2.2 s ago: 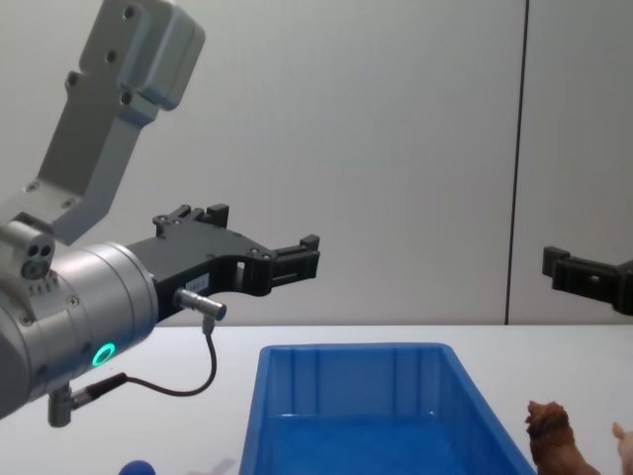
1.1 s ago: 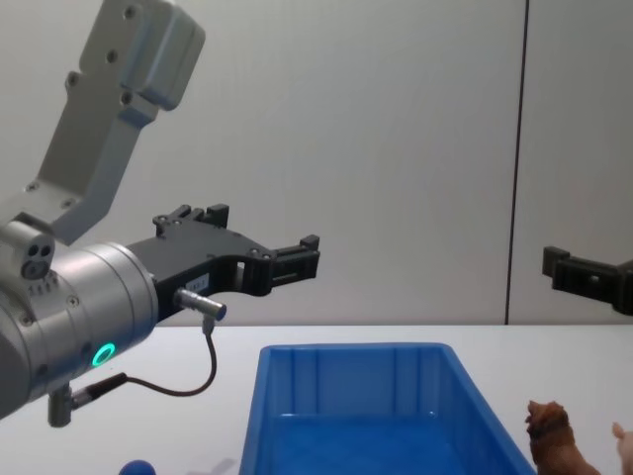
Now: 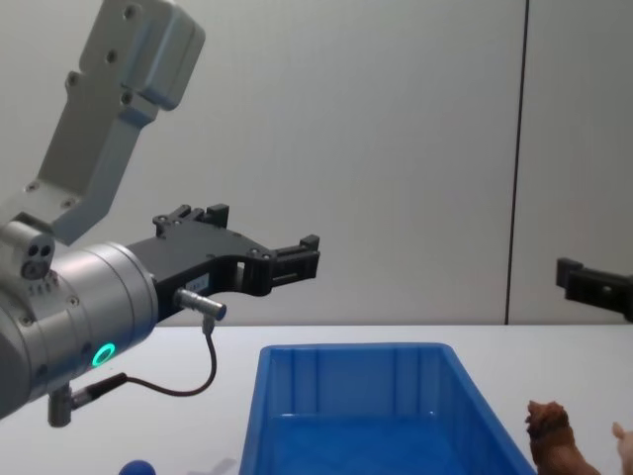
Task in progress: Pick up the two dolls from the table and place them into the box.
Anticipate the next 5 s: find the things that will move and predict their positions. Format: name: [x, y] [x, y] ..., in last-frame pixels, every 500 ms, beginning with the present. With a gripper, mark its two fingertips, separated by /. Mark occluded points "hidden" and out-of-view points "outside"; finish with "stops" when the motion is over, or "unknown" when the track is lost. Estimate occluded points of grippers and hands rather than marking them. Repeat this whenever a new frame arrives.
pink toy pig: [626, 450] [626, 450] [626, 450] [626, 450] [626, 446] [623, 419] [607, 356] [507, 351] [418, 439] [412, 472] [412, 472]
right gripper: [565, 274]/[631, 261] [593, 331]/[631, 316] [606, 395]/[631, 376] [613, 449]/[631, 429] [623, 472]/[631, 459] [627, 445]/[631, 433] [596, 371]/[631, 359] [496, 351]/[539, 337] [406, 359]/[469, 339] [419, 369]/[504, 343] [478, 379]/[569, 353]

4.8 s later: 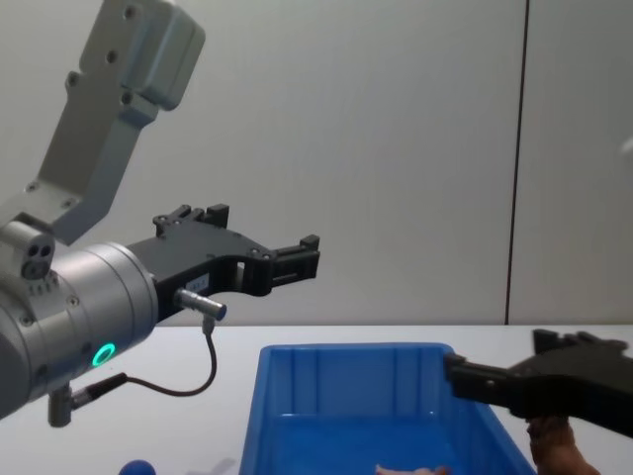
pink toy pig: [412, 472] [412, 472] [412, 472] [412, 472] [412, 472] [412, 472] [412, 472] [405, 472] [387, 473] [373, 473] [373, 473]
brown toy lion: [560, 446] [560, 446] [560, 446] [563, 443] [569, 438] [573, 409] [526, 339] [462, 324] [431, 382] [405, 428] [405, 428]
right gripper: [453, 369]/[542, 343] [515, 393]/[609, 367] [529, 448]/[622, 421] [545, 469]/[623, 445] [563, 466]/[617, 450] [572, 438]/[612, 425] [526, 364]/[566, 352] [468, 326]/[516, 313] [449, 326]/[517, 310] [445, 329]/[531, 311] [503, 340]/[597, 325]

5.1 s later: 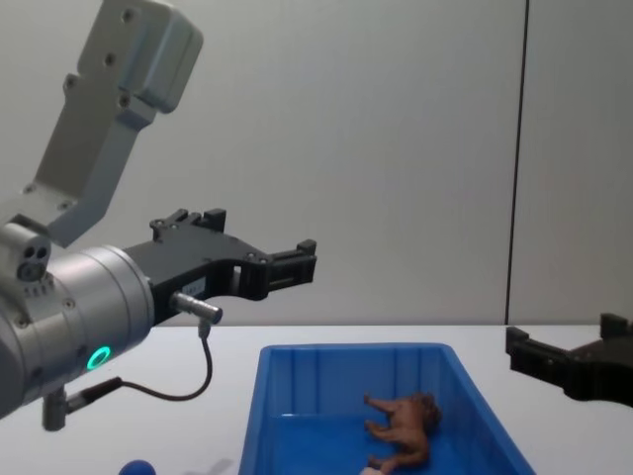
blue toy duck: [137, 470] [137, 470] [137, 470] [137, 470] [137, 470] [137, 470] [129, 464] [155, 417] [222, 352] [355, 427] [320, 427]
left gripper: [309, 259]/[218, 224] [263, 293]/[172, 260] [221, 340]/[128, 313] [196, 394]/[103, 372] [180, 438]/[101, 420] [164, 473]/[109, 462] [153, 465]/[112, 464] [173, 404]/[135, 399] [232, 313]/[190, 306] [326, 257]/[266, 241] [382, 236]/[295, 213]
right gripper: [514, 342]/[610, 328] [529, 346]/[625, 332] [534, 347]/[631, 333] stops

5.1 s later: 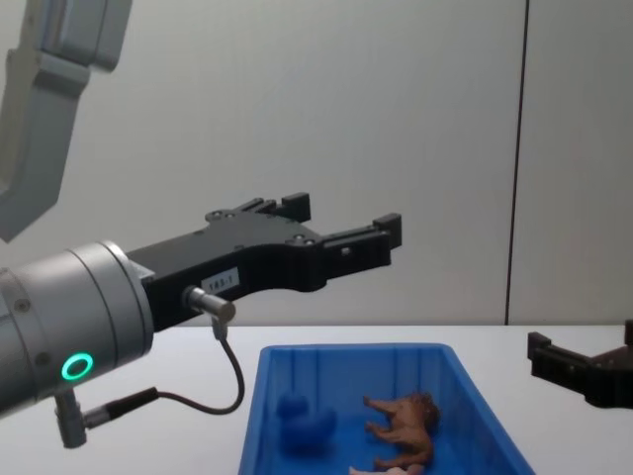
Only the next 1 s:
blue toy duck: [305, 424] [317, 422] [329, 421]
left gripper: [392, 234]/[299, 209] [398, 229]/[305, 205] [405, 225]/[312, 201]

